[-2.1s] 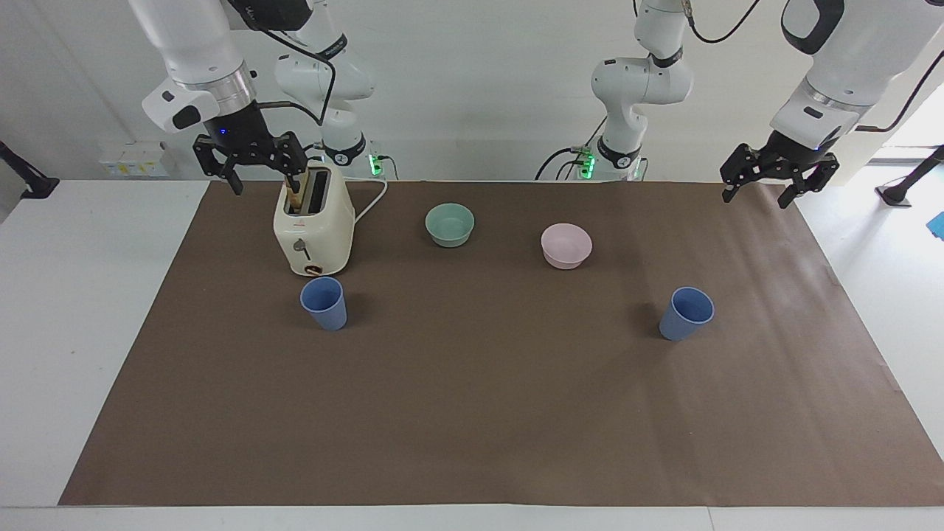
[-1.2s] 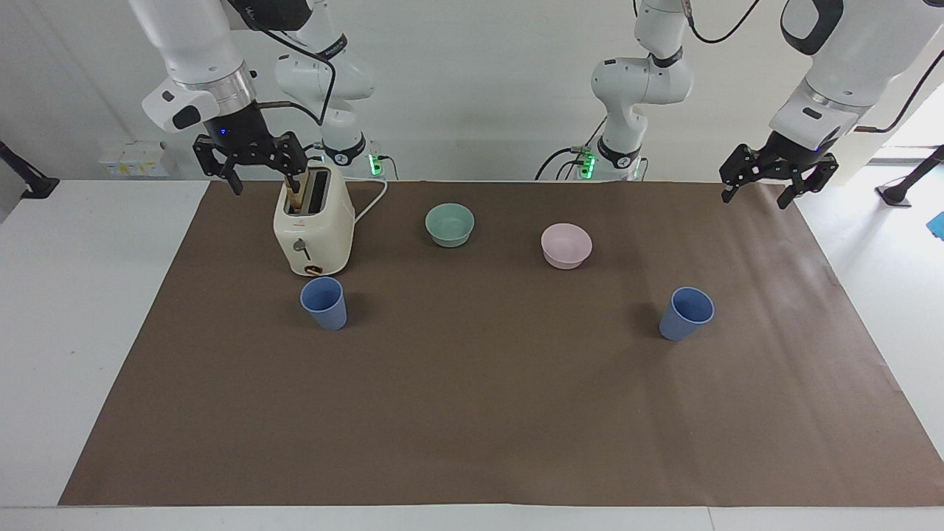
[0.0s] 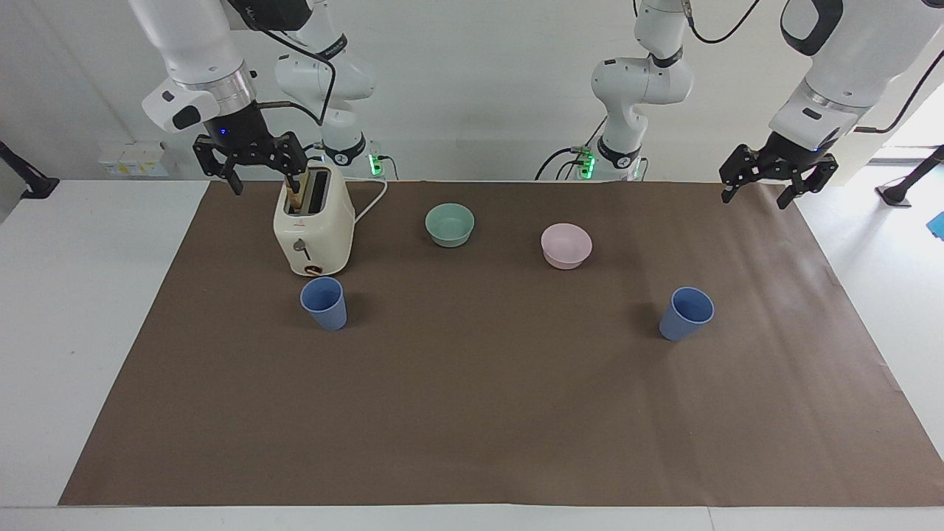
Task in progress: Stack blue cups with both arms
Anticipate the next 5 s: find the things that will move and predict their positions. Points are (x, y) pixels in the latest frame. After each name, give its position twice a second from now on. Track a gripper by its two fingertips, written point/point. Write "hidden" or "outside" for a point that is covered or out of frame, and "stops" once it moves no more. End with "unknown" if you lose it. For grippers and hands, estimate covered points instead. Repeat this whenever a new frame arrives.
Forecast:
blue cup: (686, 313) (686, 313) (686, 313) (686, 313) (686, 313) (686, 313) (685, 313) (684, 311) (642, 302) (561, 304) (527, 301)
robot's left gripper: (729, 199)/(781, 204) (728, 200)/(780, 205) (718, 234)/(768, 238) (701, 266)/(747, 270) (691, 295)/(735, 298) (690, 311)/(731, 314) (690, 318)/(713, 320) (702, 314)/(704, 315) (650, 304)/(651, 304) (572, 308)/(573, 308) (538, 304)/(540, 304)

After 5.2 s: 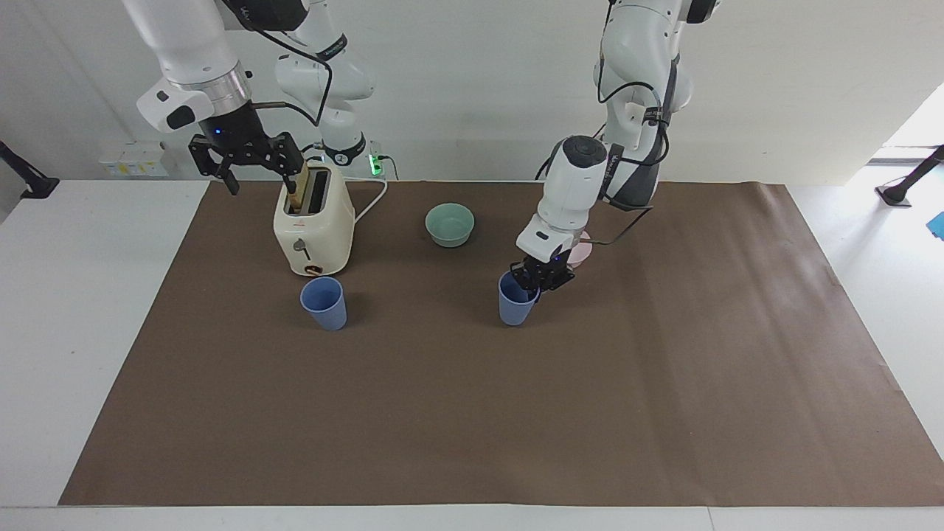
blue cup: (325, 302) (325, 302) (325, 302) (325, 302) (325, 302) (325, 302) (334, 297) (389, 277) (426, 261) (502, 253) (509, 261)
robot's left gripper: (527, 299)/(529, 300) (517, 299)/(543, 299) (552, 280)/(594, 279) (650, 258)/(696, 261) (718, 230)/(769, 232) (732, 213)/(783, 216) stops
robot's right gripper: (238, 191)/(291, 191) (246, 208)/(297, 207) (261, 255)/(308, 254) (269, 288)/(313, 288) (278, 295)/(319, 295) (296, 299)/(310, 299) (313, 295)/(315, 295) (362, 271)/(364, 271) (448, 237)/(450, 237) (482, 244)/(484, 244) (486, 255)/(488, 255)

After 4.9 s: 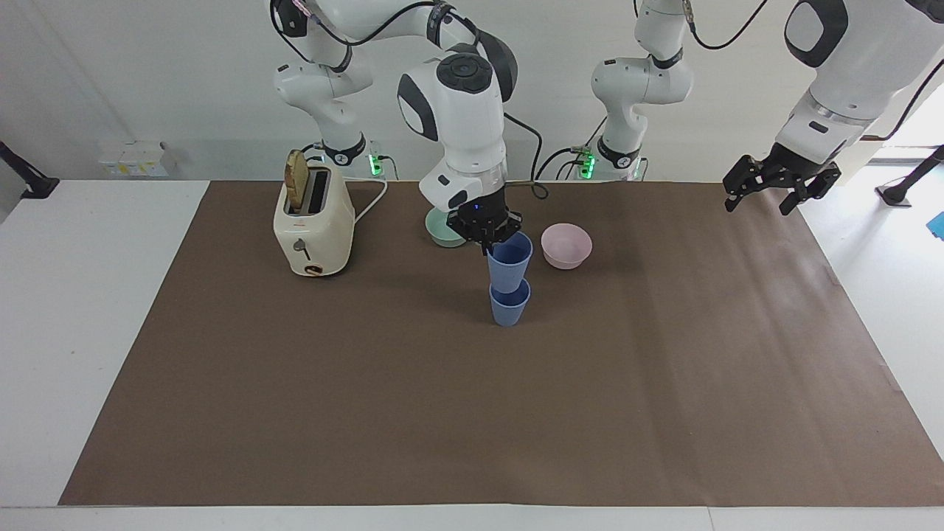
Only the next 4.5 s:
blue cup: (509, 261) (509, 263) (509, 279) (510, 291) stops
robot's right gripper: (486, 253)/(488, 253) (488, 264)/(490, 264) (489, 276)/(491, 276) (482, 281)/(501, 282) (464, 270)/(508, 274) (382, 243)/(431, 248) (294, 205)/(349, 207) (237, 198)/(293, 200) stops

